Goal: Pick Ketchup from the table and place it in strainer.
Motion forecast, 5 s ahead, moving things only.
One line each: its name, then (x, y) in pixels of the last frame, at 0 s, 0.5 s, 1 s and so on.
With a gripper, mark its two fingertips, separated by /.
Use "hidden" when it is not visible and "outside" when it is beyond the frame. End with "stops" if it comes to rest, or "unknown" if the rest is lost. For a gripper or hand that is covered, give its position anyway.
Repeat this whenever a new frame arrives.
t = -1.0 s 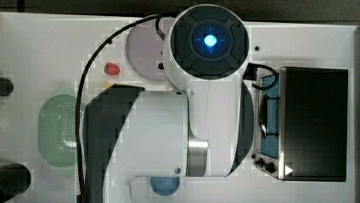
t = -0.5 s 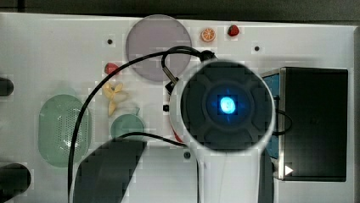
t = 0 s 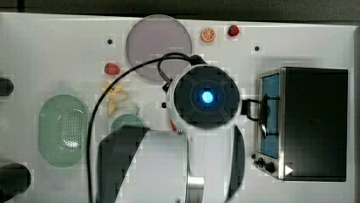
red ketchup bottle: (177, 118) hidden (177, 118) (177, 118) (177, 118) (177, 117) (180, 113) (150, 98) (97, 111) (60, 130) (64, 132)
gripper: (197, 123)/(173, 98) (193, 128)/(167, 120) (192, 122)/(166, 123) (188, 118)/(166, 121) (185, 125)/(164, 129) (182, 122)/(166, 125) (187, 125)/(170, 128) (168, 104)/(146, 108) (97, 125)/(76, 128) (56, 144)/(34, 144) (64, 143)/(43, 142)

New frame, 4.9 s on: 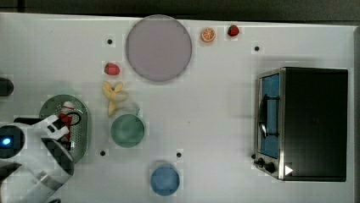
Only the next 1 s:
gripper: (61, 146)/(42, 146) (71, 139)/(45, 135) (76, 139)/(48, 126)

